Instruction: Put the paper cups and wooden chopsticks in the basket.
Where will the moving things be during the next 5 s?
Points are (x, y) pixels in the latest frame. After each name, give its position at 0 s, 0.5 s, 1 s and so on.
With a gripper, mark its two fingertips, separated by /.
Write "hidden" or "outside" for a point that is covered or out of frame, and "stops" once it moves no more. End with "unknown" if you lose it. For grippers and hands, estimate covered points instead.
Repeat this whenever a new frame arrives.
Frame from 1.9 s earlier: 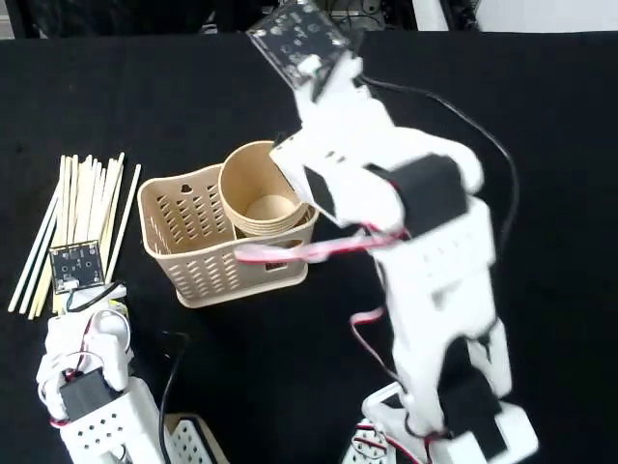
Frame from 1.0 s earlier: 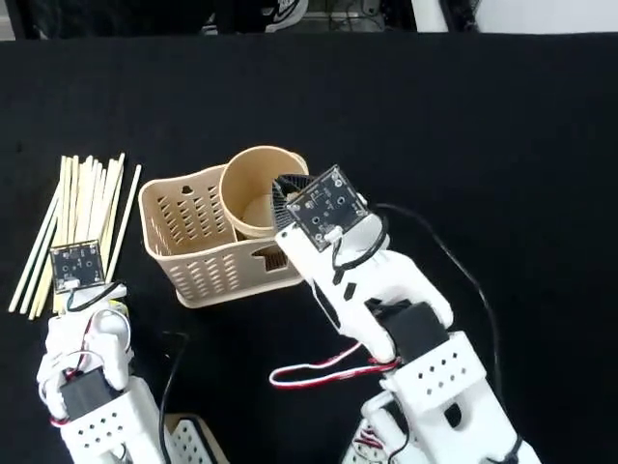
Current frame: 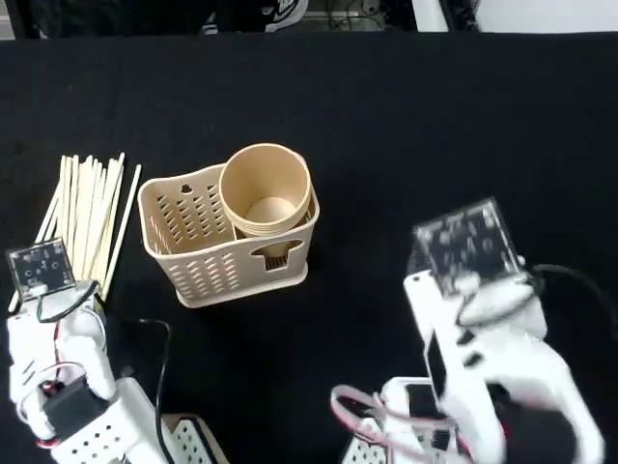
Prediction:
wooden chopsticks: (77, 235) (77, 235) (76, 234) (66, 229) (53, 207) (41, 188) (20, 164) (21, 162) (8, 155) (61, 138) (115, 121)
wooden chopstick: (85, 237) (85, 237) (83, 236) (70, 232) (56, 211) (43, 195) (27, 193) (39, 218) (77, 300) (109, 338) (141, 377)
wooden chopstick: (101, 232) (101, 232) (92, 232) (72, 230) (58, 210) (44, 191) (27, 184) (68, 227) (116, 249) (125, 254) (133, 258)
wooden chopsticks: (64, 235) (64, 235) (60, 235) (50, 235) stops
left gripper: (66, 298)/(87, 294) (42, 262)/(77, 255) (48, 240)/(87, 234) (60, 232)/(77, 229) (48, 208)/(60, 205) (35, 188)/(46, 186) (14, 166)/(26, 162) (14, 166)/(30, 157) (0, 155)/(15, 144) (60, 146)/(76, 138) (119, 138)/(136, 132)
right gripper: (417, 238)/(429, 234) (411, 264)/(422, 261) (409, 274)/(419, 271) stops

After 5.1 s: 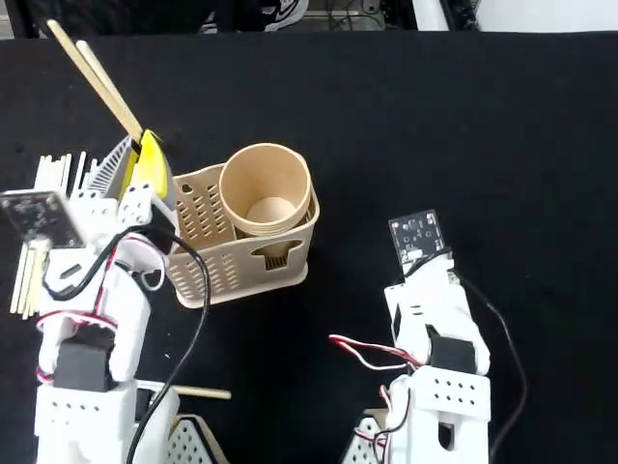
wooden chopsticks: (126, 118) (161, 186) (176, 223) stops
wooden chopstick: (148, 385) (148, 385) (148, 385) (148, 385) (147, 384) (122, 344) (81, 280) (59, 217) (107, 176) (127, 181) (108, 165)
left gripper: (131, 136)/(148, 130) (84, 189)/(125, 168) (27, 286)/(67, 258) (34, 361)/(64, 330) (51, 373)/(70, 351) (41, 323)/(49, 311) (18, 248)/(22, 239) (2, 169)/(6, 162) (19, 88)/(38, 82) (46, 82)/(63, 77) (10, 77)/(34, 68)

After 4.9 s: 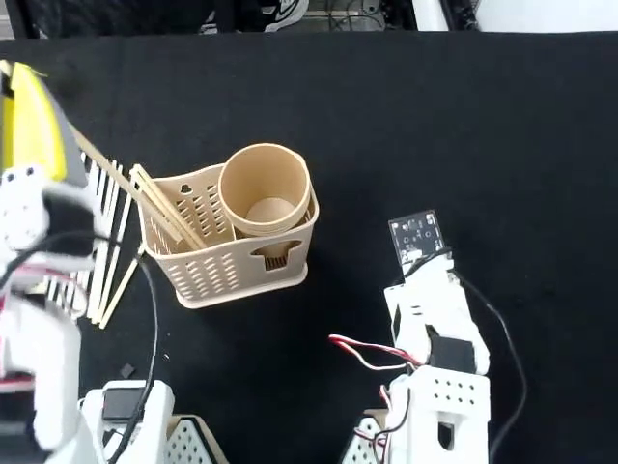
wooden chopstick: (100, 160) (137, 185) (167, 207) (171, 215) (171, 215) (171, 215) (171, 215) (171, 215) (171, 215) (173, 215) (180, 213)
wooden chopsticks: (89, 239) (89, 239) (89, 239) (88, 239) (84, 238) (70, 237) (55, 224) (21, 175) (49, 142) (109, 146) (151, 204)
left gripper: (0, 72)/(19, 64) (48, 97)/(91, 86) (72, 130)/(131, 115) (18, 196)/(68, 176) (37, 245)/(85, 238) (53, 241)/(78, 236) (50, 226)/(66, 222) (14, 176)/(28, 168) (42, 147)/(63, 140) (104, 159)/(132, 154) (73, 160)/(117, 143)

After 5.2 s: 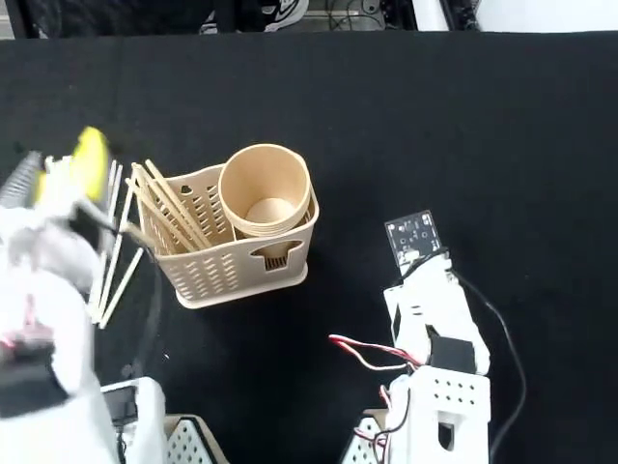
wooden chopsticks: (50, 235) (50, 235) (50, 235) (48, 232) (43, 226) (32, 203) (14, 195) (4, 191) hidden (62, 149) (139, 176)
left gripper: (37, 152)/(92, 128) (34, 184)/(84, 165) (32, 217)/(76, 203) (35, 224)/(68, 215) (43, 215)/(58, 209) (28, 190)/(42, 185) (11, 184)/(21, 179) (0, 181)/(6, 174) (4, 165)/(14, 157) (49, 147)/(66, 141) (99, 158)/(128, 149)

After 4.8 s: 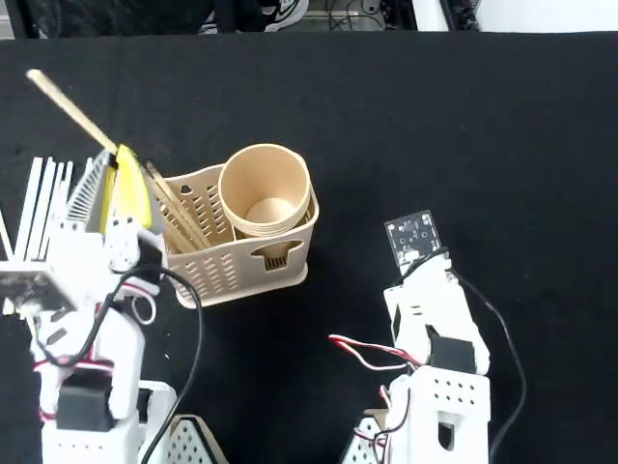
wooden chopsticks: (114, 150) (176, 215) stops
wooden chopsticks: (36, 236) (36, 236) (36, 236) (36, 236) (19, 233) (23, 231) (56, 235) (48, 240) (47, 242) (47, 239) (33, 216)
left gripper: (107, 151)/(123, 145) (88, 168)/(137, 156) (44, 232)/(89, 218) (0, 295)/(41, 280) (14, 282)/(35, 276) (23, 273)/(38, 268) (57, 264)/(73, 261) (32, 268)/(64, 259) (26, 272)/(66, 264) (38, 270)/(58, 265) (29, 249)/(43, 245)

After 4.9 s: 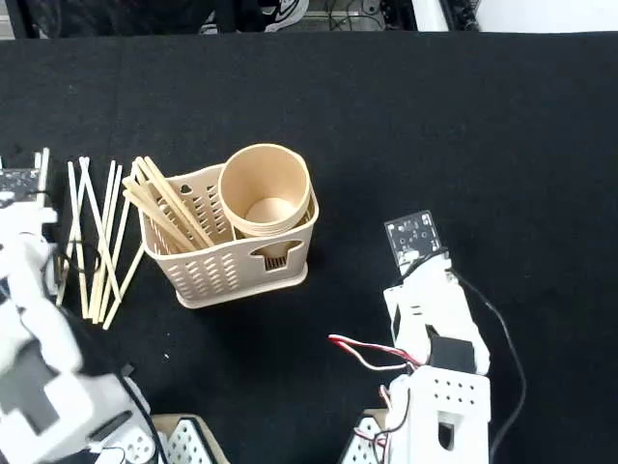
wooden chopsticks: (39, 228) (12, 166) (41, 155) (36, 164) (63, 162) (98, 168) (130, 189) (162, 209) (175, 218) stops
left gripper: (34, 259)/(47, 255) (12, 211)/(27, 205) (44, 190)/(64, 181) (37, 181)/(57, 172) (61, 179)/(83, 167) (71, 186)/(99, 168) (49, 202)/(85, 179) (28, 217)/(72, 189) (0, 246)/(43, 222) (46, 305)/(95, 292) (68, 292)/(92, 284)

